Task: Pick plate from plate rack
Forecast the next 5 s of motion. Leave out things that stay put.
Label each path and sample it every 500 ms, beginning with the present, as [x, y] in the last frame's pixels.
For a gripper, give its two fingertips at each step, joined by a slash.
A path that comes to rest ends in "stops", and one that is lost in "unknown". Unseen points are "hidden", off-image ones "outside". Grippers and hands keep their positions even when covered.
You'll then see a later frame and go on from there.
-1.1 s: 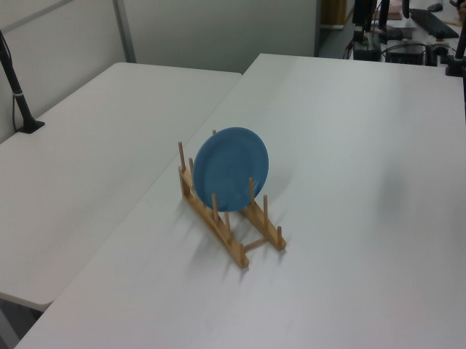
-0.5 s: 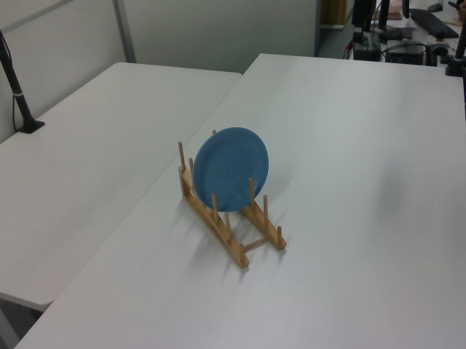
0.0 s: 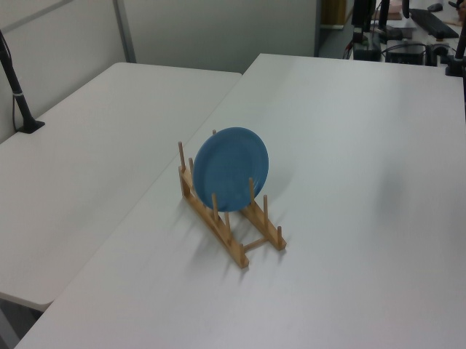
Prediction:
blue plate: [231, 169] [231, 169] [231, 169] [231, 169] [231, 169] [231, 169] [226, 168] [217, 163] [211, 151] [213, 114] [262, 91]
gripper: [364, 33]/[357, 44] [348, 38]/[353, 50] [300, 42]/[300, 58] [270, 63]/[264, 85] [248, 109]/[237, 134] [244, 118]/[234, 140] [240, 126]/[235, 140] [237, 133]/[236, 135] [236, 127]/[235, 129] [240, 92]/[239, 94] [280, 67]/[279, 68]

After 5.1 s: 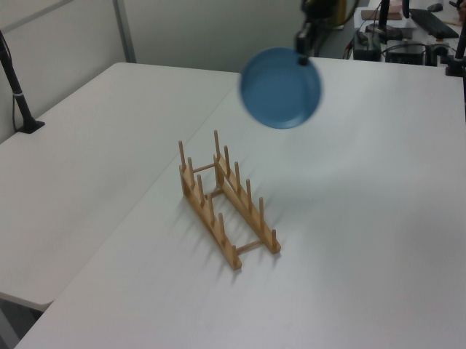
blue plate: [280, 88] [352, 96] [367, 108] [363, 125] [356, 145] [355, 153] stops
gripper: [299, 65]/[298, 66] [358, 70]/[358, 71] [377, 87]/[377, 87] [380, 108]/[379, 108] [374, 130]/[373, 130] [375, 133]/[371, 135] [379, 120]/[368, 125] [381, 55]/[366, 56] [377, 32]/[356, 35] [349, 36]/[336, 50] [348, 37]/[336, 52]

